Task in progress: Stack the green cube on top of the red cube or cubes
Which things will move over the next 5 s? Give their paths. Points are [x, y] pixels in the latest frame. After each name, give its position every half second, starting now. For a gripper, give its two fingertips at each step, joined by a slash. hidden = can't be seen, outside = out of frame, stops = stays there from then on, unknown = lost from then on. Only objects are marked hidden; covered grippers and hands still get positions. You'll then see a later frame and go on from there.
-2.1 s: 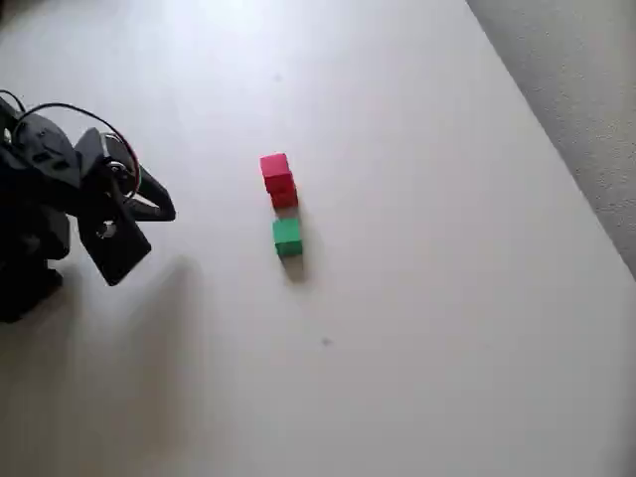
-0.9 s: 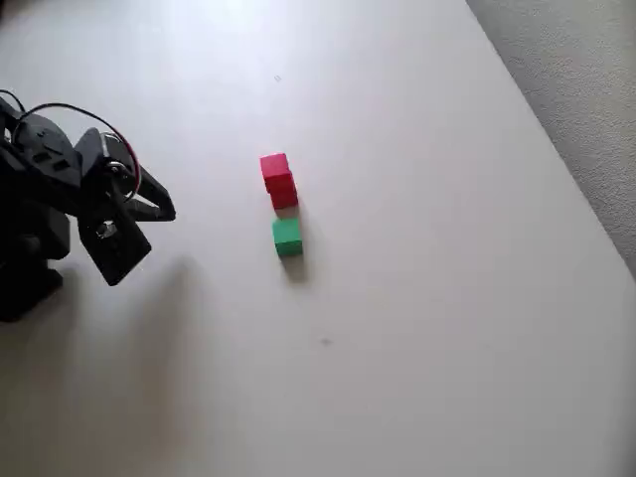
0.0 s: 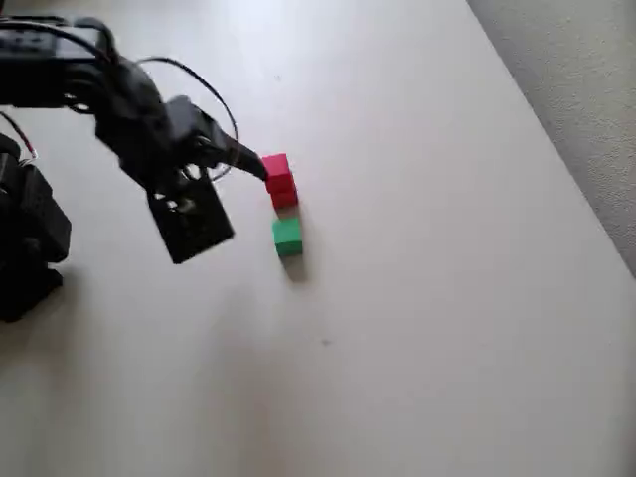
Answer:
green cube: [287, 237] [287, 237] [286, 238] [282, 233] [275, 198] [268, 147] [266, 139] [270, 148] [272, 152] stops
black robot gripper: [266, 180]/[224, 207] [306, 202]/[255, 222] [309, 227]/[264, 241] [300, 235]/[267, 243] [293, 199]/[264, 207] [284, 146]/[256, 156] [282, 138]/[254, 148] [286, 147]/[258, 157] [292, 146]/[259, 159] [292, 130]/[252, 150] [248, 73]/[212, 99]

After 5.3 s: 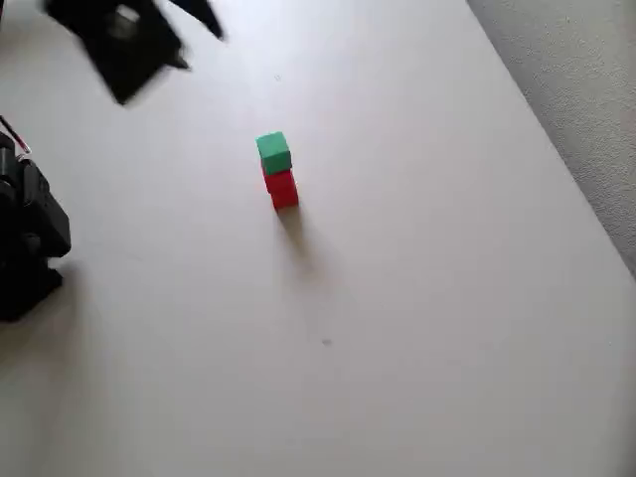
black robot gripper: [223, 39]/[189, 69] [135, 26]/[117, 58] [122, 89]/[115, 109] [163, 188]/[161, 191] [169, 218]/[166, 221] [172, 223]/[169, 226] stops

